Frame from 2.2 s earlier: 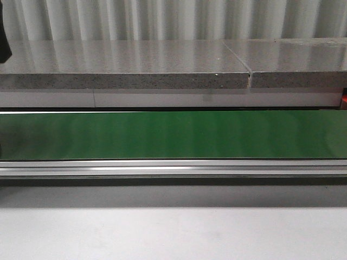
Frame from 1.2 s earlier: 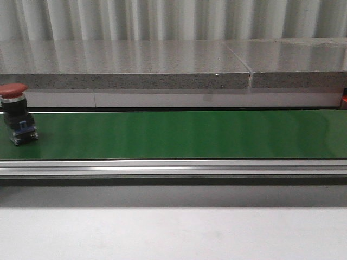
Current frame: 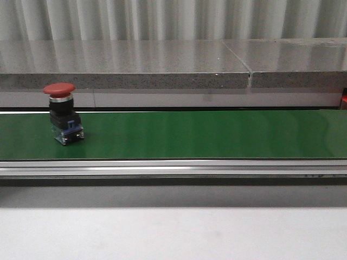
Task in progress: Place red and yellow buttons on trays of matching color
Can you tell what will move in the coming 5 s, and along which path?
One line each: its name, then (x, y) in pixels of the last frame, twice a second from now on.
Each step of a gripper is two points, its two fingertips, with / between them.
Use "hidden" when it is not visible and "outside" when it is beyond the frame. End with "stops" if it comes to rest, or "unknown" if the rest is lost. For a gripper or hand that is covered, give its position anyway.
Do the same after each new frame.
red mushroom push button: (64, 114) (87, 113) (108, 113) (128, 113) (149, 113) (169, 113) (189, 113) (209, 113) (230, 112) (250, 112) (271, 112)
yellow mushroom push button: hidden hidden hidden hidden hidden hidden hidden (1, 115) (18, 115) (36, 115) (57, 115)
robot's right gripper: outside outside outside outside outside outside outside outside outside outside (284, 94)/(319, 96)

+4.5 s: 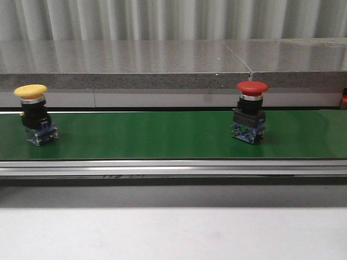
red mushroom push button: (250, 112) (271, 112) (288, 112) hidden hidden hidden hidden hidden hidden hidden hidden
yellow mushroom push button: (36, 115) (57, 115) (77, 114) (98, 114) (119, 114) (141, 114) (161, 114) (181, 113) (201, 113) (221, 113) (243, 113)
robot's right gripper: outside (284, 94)/(319, 96) (270, 104)/(288, 105) outside outside outside outside outside outside outside (316, 73)/(338, 79)

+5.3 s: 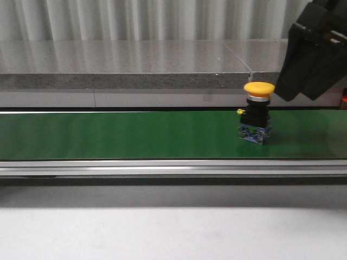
yellow mushroom push button: (256, 113) (276, 113) (306, 101) hidden hidden hidden hidden hidden hidden hidden hidden
robot's right gripper: (285, 90)/(306, 92) (264, 104)/(282, 103) (277, 99)/(293, 100) outside outside outside outside outside outside outside outside

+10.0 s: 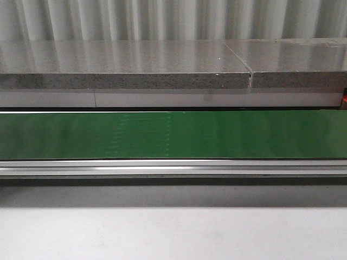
red push button with yellow tab: hidden hidden hidden hidden hidden hidden (2, 115) (20, 115) (42, 114) (63, 114) (82, 114)

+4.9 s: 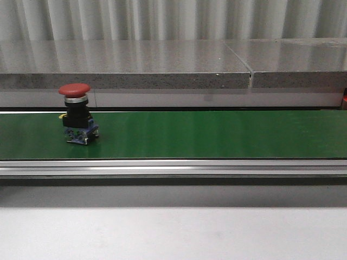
red push button with yellow tab: (78, 114) (99, 114) (121, 113) (143, 113) (165, 113) (185, 113) (206, 113) (226, 113) (249, 113) (273, 112) (296, 62)
yellow mushroom push button: hidden hidden hidden hidden hidden (1, 115) (15, 115) (33, 114) (55, 114) (78, 114) (100, 114)
robot's right gripper: outside outside outside outside outside outside outside outside (304, 76)/(342, 79) (265, 98)/(293, 99) (290, 49)/(308, 52)

